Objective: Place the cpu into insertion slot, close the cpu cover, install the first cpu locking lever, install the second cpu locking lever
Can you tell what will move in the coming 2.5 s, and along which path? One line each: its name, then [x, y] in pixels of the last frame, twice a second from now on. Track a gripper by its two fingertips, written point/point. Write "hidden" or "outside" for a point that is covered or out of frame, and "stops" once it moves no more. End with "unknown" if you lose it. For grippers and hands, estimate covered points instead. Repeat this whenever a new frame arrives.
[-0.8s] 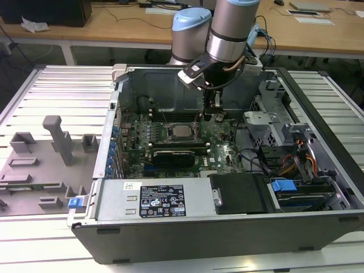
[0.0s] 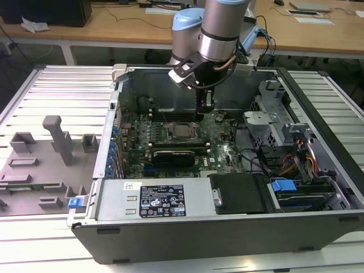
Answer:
gripper: [198, 119]/[198, 119] [196, 119]/[196, 119] [193, 120]/[193, 120] [188, 121]/[188, 121] [187, 124]/[187, 123] [184, 125]/[184, 125]

